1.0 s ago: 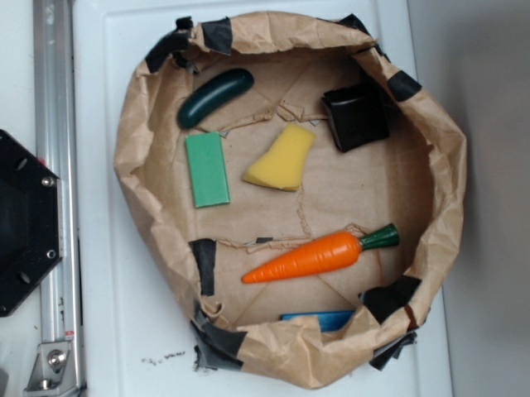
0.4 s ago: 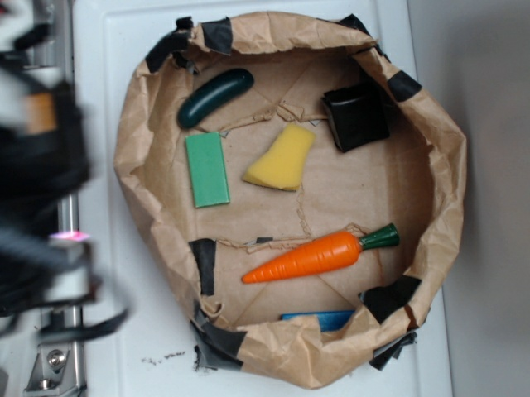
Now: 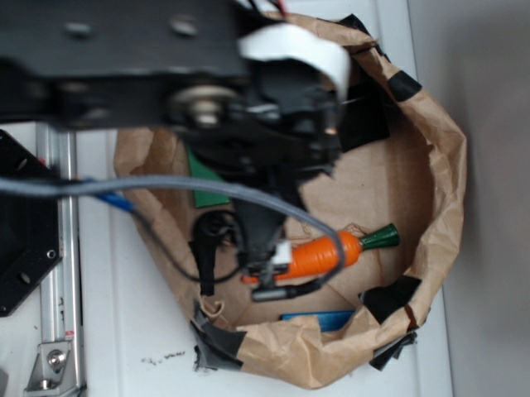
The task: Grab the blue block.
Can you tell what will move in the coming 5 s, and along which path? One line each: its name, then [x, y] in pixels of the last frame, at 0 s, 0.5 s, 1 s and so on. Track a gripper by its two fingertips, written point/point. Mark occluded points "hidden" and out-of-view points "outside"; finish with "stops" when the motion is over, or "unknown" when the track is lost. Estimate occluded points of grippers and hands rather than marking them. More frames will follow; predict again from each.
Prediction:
orange toy carrot: [319, 255] [319, 255] [319, 255] [318, 259] [313, 283] [303, 254] [293, 204] stops
blue block: [318, 327] [318, 327] [318, 327] [317, 327] [313, 327] [315, 333] [325, 337] hidden [328, 304] hidden hidden
black robot gripper: [269, 263]/[265, 87] [306, 309]/[317, 180] [305, 331]/[331, 223] [302, 322]/[335, 221] [286, 318]/[331, 227] [296, 331]/[341, 248] [308, 341]/[346, 269] [317, 339]/[342, 258] [315, 306]/[330, 215] [316, 316]/[331, 227] [318, 327]/[332, 239]

